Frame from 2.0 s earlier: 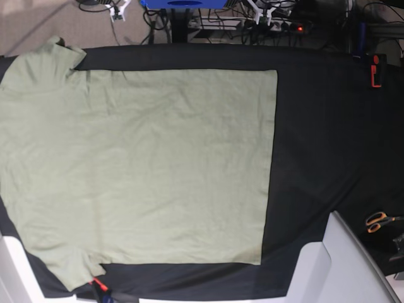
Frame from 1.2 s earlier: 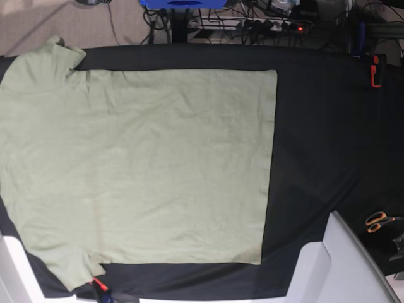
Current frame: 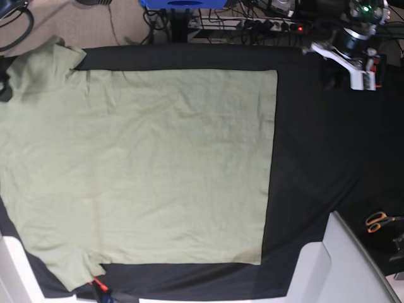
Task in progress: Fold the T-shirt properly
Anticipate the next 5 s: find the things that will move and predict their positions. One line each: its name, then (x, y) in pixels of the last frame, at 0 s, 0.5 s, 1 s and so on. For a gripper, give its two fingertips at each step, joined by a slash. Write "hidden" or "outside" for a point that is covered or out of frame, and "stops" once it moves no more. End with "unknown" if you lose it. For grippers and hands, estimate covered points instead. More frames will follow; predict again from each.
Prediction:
light green T-shirt: (133, 163) (133, 163) (133, 163) (133, 163) (133, 163) (132, 164) (131, 167) (130, 175) (130, 185) (130, 194) (131, 198)
robot's left gripper: (332, 86)/(324, 86) (334, 84)/(327, 85) (325, 70)/(313, 75) (291, 72)/(276, 77) (271, 80)/(257, 85) (258, 76)/(258, 76) (257, 88)/(256, 88) (257, 121)/(256, 121) (254, 147)/(253, 147) (256, 161)/(256, 161) (256, 179)/(255, 179)
robot's right gripper: (3, 103)/outside (17, 88)/(6, 72) (26, 76)/(25, 76) (27, 76)/(26, 75) (26, 75)/(26, 75) (28, 77)/(28, 77) (7, 102)/(6, 102) (8, 126)/(8, 125) (5, 138)/(5, 138) (16, 170)/(15, 170) (21, 183)/(21, 182)

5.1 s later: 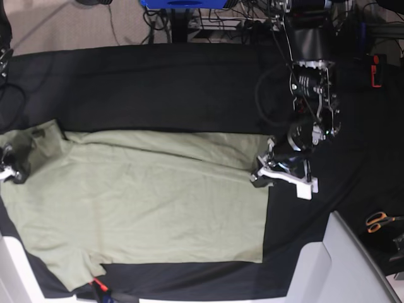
light green T-shirt: (131, 198) (131, 200) (131, 201) (132, 201) (132, 201) (132, 201) (132, 201) (132, 201) (132, 201) (132, 199) (136, 190)
robot's left gripper: (256, 184)/(255, 184) (260, 191)/(259, 192) (252, 196)/(252, 196) (284, 183)/(255, 192) (280, 132)/(264, 137) (287, 117)/(273, 123) (287, 116)/(273, 123) (284, 127)/(266, 142) (259, 146)/(241, 161) (248, 151)/(247, 151) (250, 136)/(249, 136)
robot's right gripper: (22, 184)/(22, 184) (21, 191)/(21, 190) (21, 201)/(12, 193) outside (9, 137)/(4, 118) (10, 161)/(8, 140) (4, 155)/(5, 141) (8, 146)/(8, 146) (10, 146)/(10, 145) (10, 146)/(10, 146) (2, 146)/(2, 146)

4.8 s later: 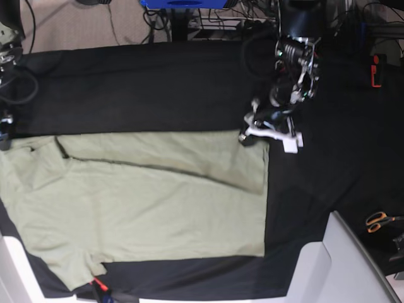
light green T-shirt: (133, 198) (142, 178) (151, 159) (160, 140) (164, 134) (168, 128) stops
robot's left gripper: (247, 143)/(246, 143) (267, 130)/(266, 130) (284, 107)/(284, 108) (297, 83)/(297, 83) (304, 74)/(303, 74) (309, 66)/(301, 69) (376, 79)/(356, 94) (349, 87)/(349, 87) (350, 87)/(350, 87) (350, 95)/(350, 95) (350, 93)/(350, 93)
robot's right gripper: (2, 150)/(2, 150) (11, 132)/(11, 132) (24, 103)/(24, 103) (24, 81)/(24, 80) (30, 71)/(30, 71) (36, 73)/(28, 64) (20, 81)/(7, 74) (85, 88)/(84, 88) (86, 100)/(86, 100) (41, 169)/(40, 168) (58, 184)/(37, 176)

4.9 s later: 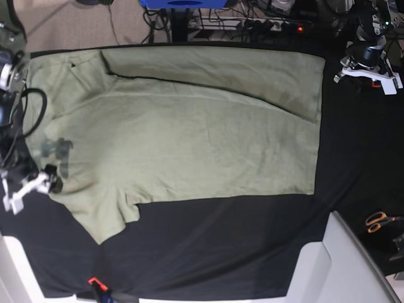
robot's left gripper: (350, 94)/(350, 94) (350, 93)/(350, 93) (349, 93)/(349, 93) (349, 94)/(349, 94) (350, 89)/(350, 89) (349, 88)/(349, 88) (350, 88)/(350, 88) (350, 90)/(350, 90) (367, 126)/(351, 139) (319, 147)/(302, 158) (315, 153)/(302, 161)
robot's right gripper: (56, 195)/(35, 188) (54, 179)/(43, 175) (52, 173)/(51, 173) (49, 163)/(49, 163) (55, 139)/(51, 139) (54, 173)/(28, 172) (65, 168)/(43, 164) (62, 165)/(57, 164) (60, 165)/(60, 164) stops

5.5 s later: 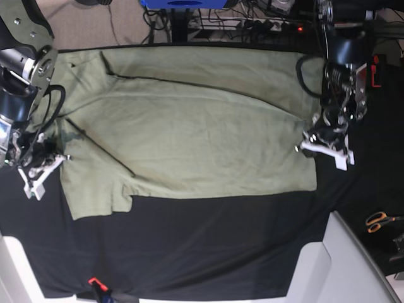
light green T-shirt: (172, 125) (170, 121) (170, 119) (170, 119) (170, 121) (171, 123) (172, 125) (171, 126) (169, 124) (169, 123) (167, 113)
robot's left gripper: (307, 150)/(306, 150) (314, 134)/(313, 134) (335, 155)/(313, 167) (321, 167)/(298, 179) (303, 168)/(301, 169) (308, 191)/(307, 191) (309, 209)/(308, 210) (311, 205)/(310, 206) (318, 187)/(317, 188) (320, 191)/(318, 192) (314, 165)/(312, 165)
robot's right gripper: (61, 164)/(60, 164) (61, 164)/(61, 164) (61, 164)/(61, 164) (62, 164)/(61, 164) (62, 165)/(61, 164) (60, 178)/(60, 178) (62, 206)/(61, 206) (54, 204)/(54, 204) (47, 197)/(47, 196) (43, 195)/(42, 195) (42, 172)/(41, 172)

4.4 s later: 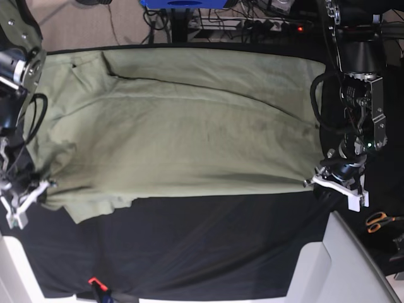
light green T-shirt: (169, 126) (167, 116) (166, 106) (166, 100) (165, 97) (165, 97) (165, 97) (165, 97) (167, 96) stops
robot's left gripper: (320, 196)/(319, 197) (316, 173)/(315, 173) (326, 152)/(325, 152) (327, 130)/(325, 130) (310, 111)/(309, 111) (309, 104)/(307, 104) stops
robot's right gripper: (42, 205)/(41, 205) (38, 182)/(37, 182) (44, 156)/(44, 156) (42, 129)/(42, 129) (46, 119)/(46, 119) (42, 148)/(14, 150) (77, 164)/(53, 165) (73, 161)/(73, 161) (62, 150)/(61, 150) (54, 114)/(53, 114) (59, 92)/(55, 93)

